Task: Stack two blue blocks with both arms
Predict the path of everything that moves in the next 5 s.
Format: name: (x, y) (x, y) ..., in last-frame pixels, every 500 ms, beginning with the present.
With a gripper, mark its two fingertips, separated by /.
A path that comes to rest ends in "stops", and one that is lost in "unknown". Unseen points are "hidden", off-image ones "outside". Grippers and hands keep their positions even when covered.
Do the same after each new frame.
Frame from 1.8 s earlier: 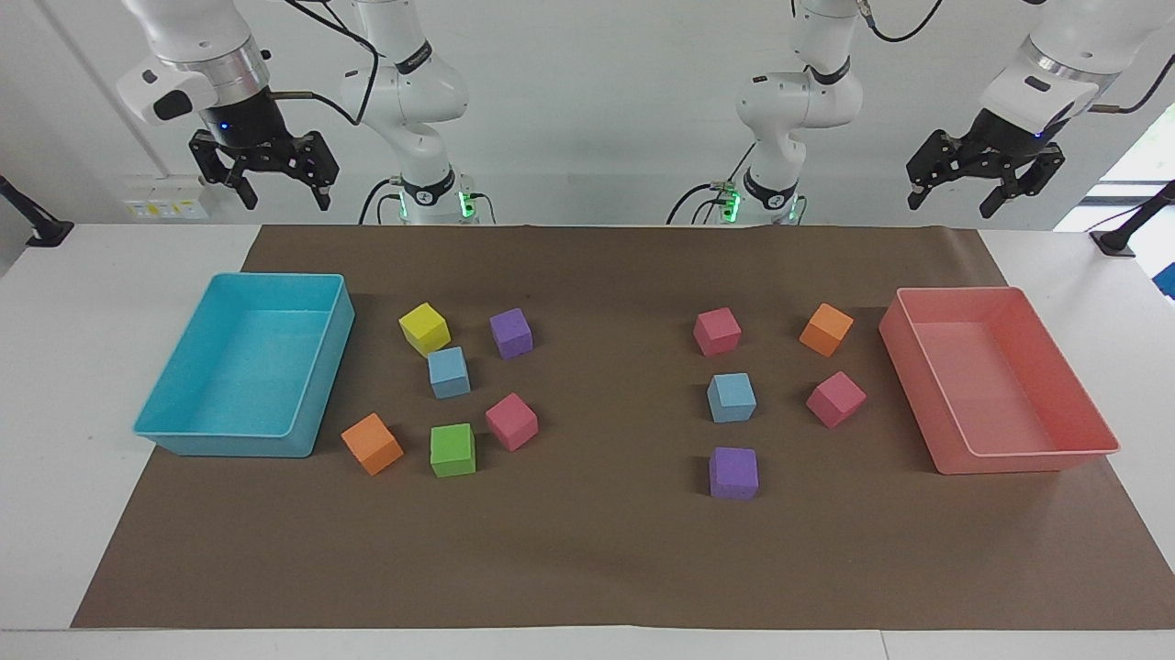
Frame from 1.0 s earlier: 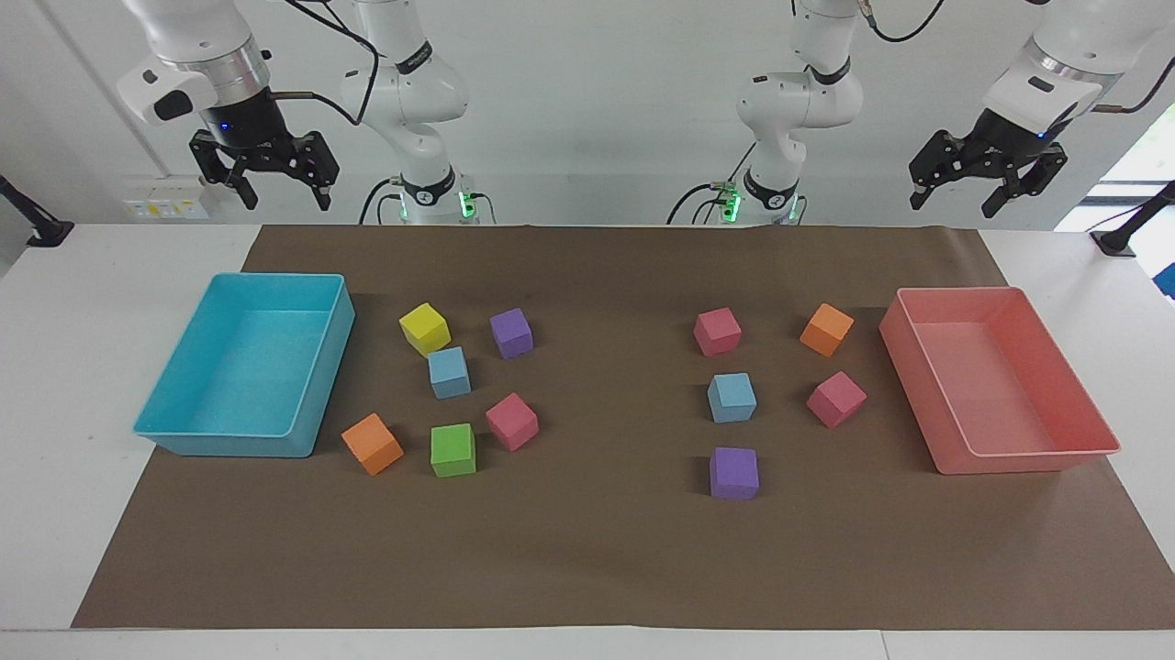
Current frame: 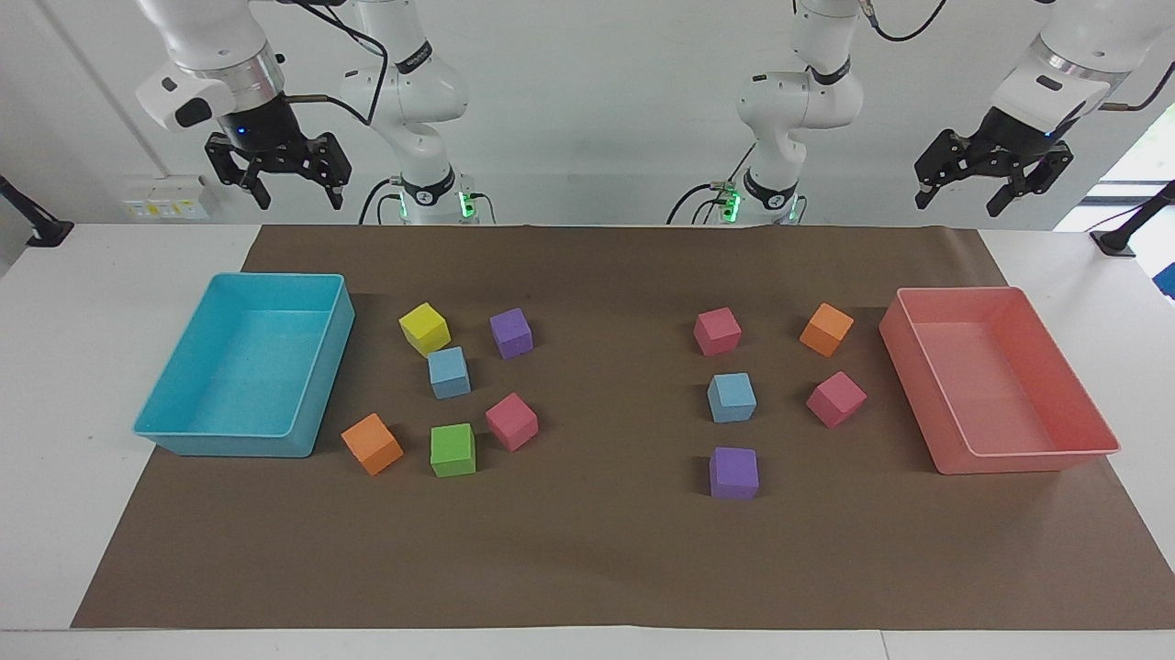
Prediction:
blue block: (448, 372) (448, 372) (448, 372) (448, 372) (448, 372) (448, 372) (448, 372) (444, 374) (439, 366) (431, 348) (455, 343)
robot's right gripper: (268, 204)/(335, 205) (327, 270)/(388, 267) (383, 335)/(440, 333) (408, 366)/(461, 363) (418, 377)/(470, 374) (422, 379)/(471, 376) (421, 382)/(471, 378) (431, 384)/(460, 382) (427, 381)/(457, 379) (415, 350)/(448, 348) (434, 351)/(467, 348)

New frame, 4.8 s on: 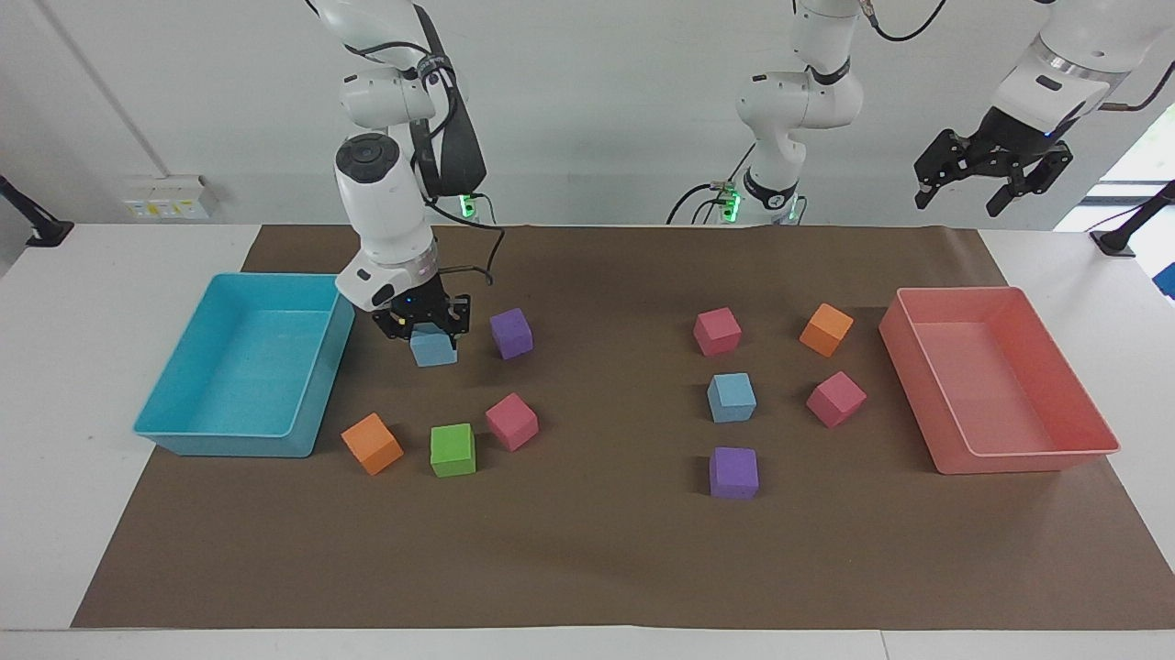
blue block: (431, 341) (498, 347) (568, 360) (600, 368) (612, 376) stops
robot's left gripper: (926, 204)/(992, 210) (926, 204)/(992, 210) (926, 204)/(992, 210) (926, 204)/(992, 210) (926, 204)/(992, 210) (917, 204)/(984, 211) (910, 204)/(977, 212) (908, 204)/(975, 212) (907, 204)/(975, 212) (893, 216)/(962, 226) (836, 261)/(902, 270)
robot's right gripper: (419, 349)/(452, 347) (484, 355)/(517, 353) (559, 367)/(591, 367) (585, 379)/(616, 379) (598, 385)/(629, 384) (601, 391)/(631, 390) (601, 393)/(631, 392) (600, 393)/(634, 391) (590, 389)/(641, 386) (551, 369)/(606, 369) (460, 332)/(521, 333)

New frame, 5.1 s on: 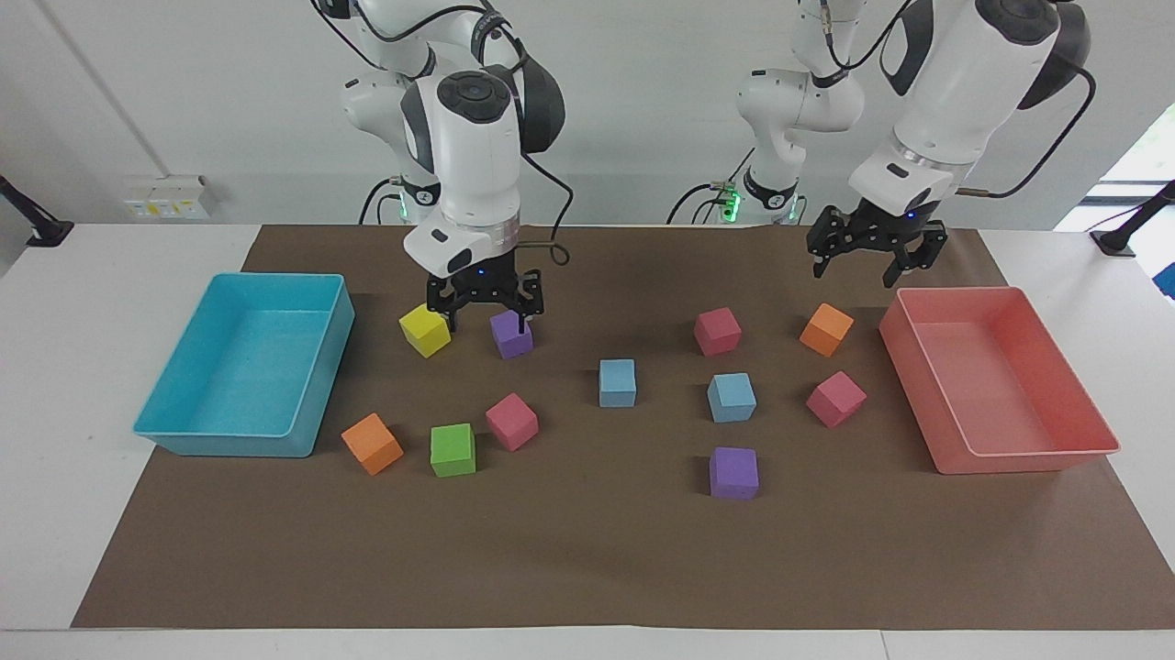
blue block: (731, 396) (731, 396) (731, 396) (731, 396) (731, 396) (731, 396) (731, 396) (731, 396) (736, 398) (709, 378) (663, 361)
robot's left gripper: (824, 273)/(888, 281) (788, 308)/(848, 315) (747, 348)/(804, 353) (719, 375)/(773, 379) (716, 390)/(768, 390) (714, 397)/(764, 394) (711, 401)/(759, 397) (709, 399)/(756, 396) (719, 401)/(749, 401) (702, 381)/(735, 382) (644, 358)/(677, 359)
robot's right gripper: (456, 328)/(518, 330) (477, 334)/(534, 323) (509, 349)/(558, 335) (525, 360)/(566, 347) (556, 374)/(564, 372) (566, 372)/(567, 372) (571, 377)/(572, 377) stops

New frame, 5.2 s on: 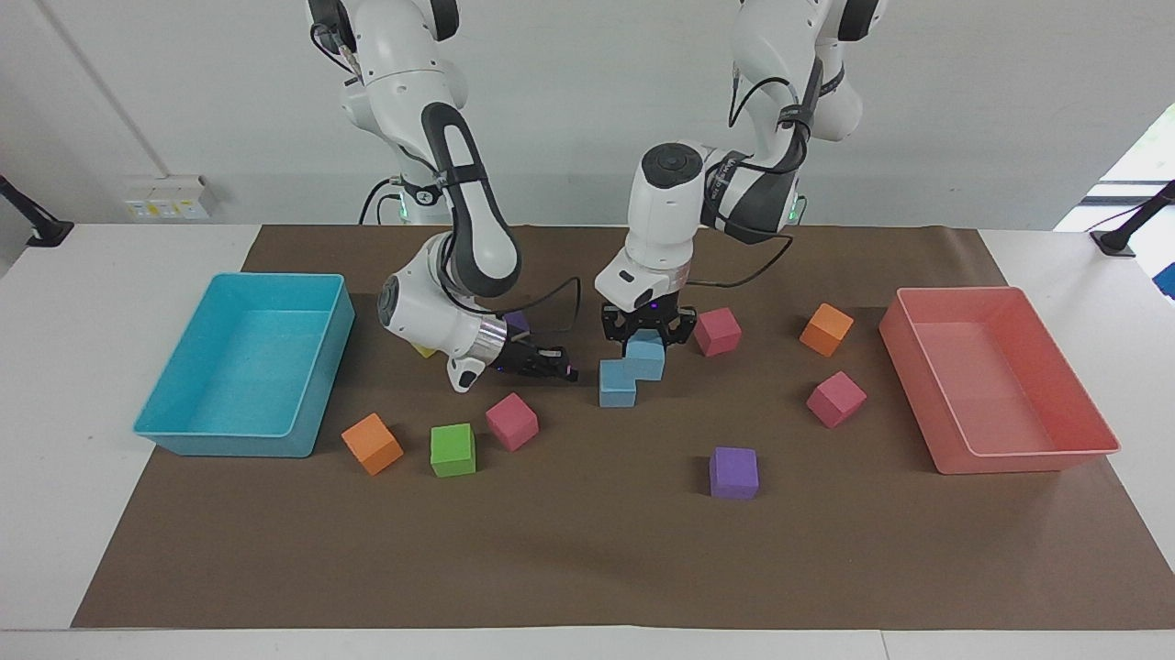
blue block: (644, 356) (628, 361) (624, 365) stops
robot's left gripper: (626, 355)/(659, 356) (611, 361)/(643, 362) (607, 366)/(639, 367) (605, 368)/(637, 368) (602, 367)/(634, 367) (602, 367)/(633, 367) (602, 367)/(633, 367) (602, 367)/(633, 367) (602, 367)/(633, 367) (592, 365)/(643, 364) (611, 336)/(665, 336)

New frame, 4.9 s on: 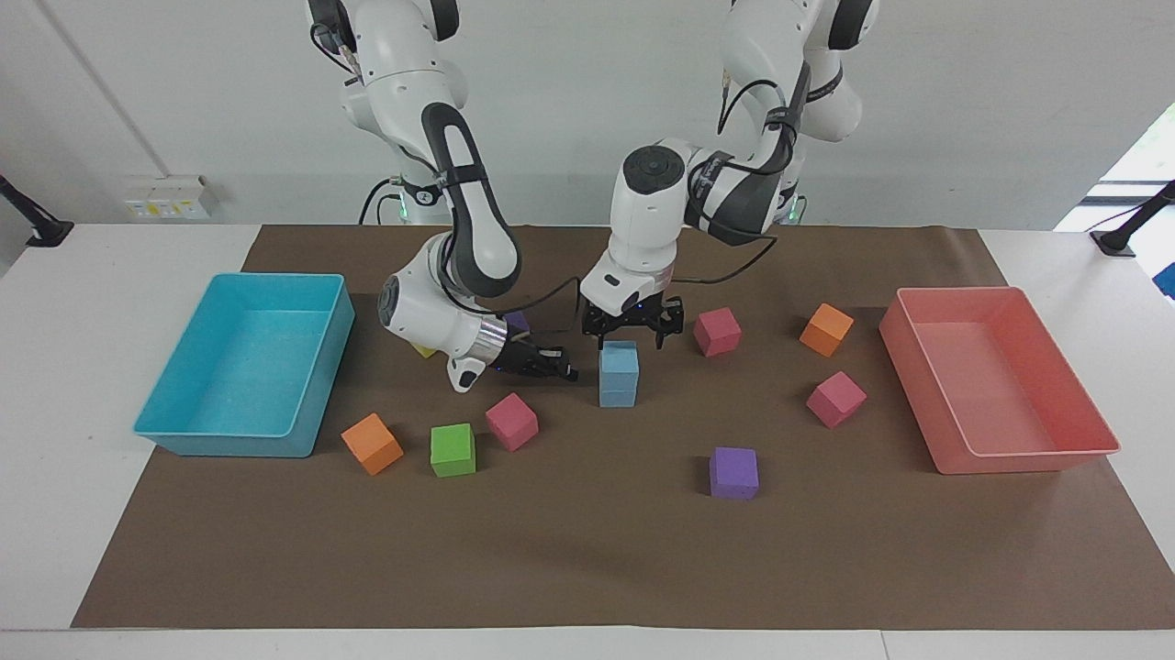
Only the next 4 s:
robot's left gripper: (603, 346)/(657, 346) (666, 315)/(722, 318) (785, 298)/(845, 305) (865, 282)/(927, 289) (916, 221)/(983, 231) (923, 189)/(991, 200) stops
robot's right gripper: (574, 378)/(575, 378) (573, 375)/(573, 375) (537, 364)/(543, 362) (449, 354)/(482, 347) (376, 338)/(434, 332) (340, 280)/(403, 279) (295, 241)/(360, 244) (271, 226)/(336, 231) (253, 212)/(318, 217)

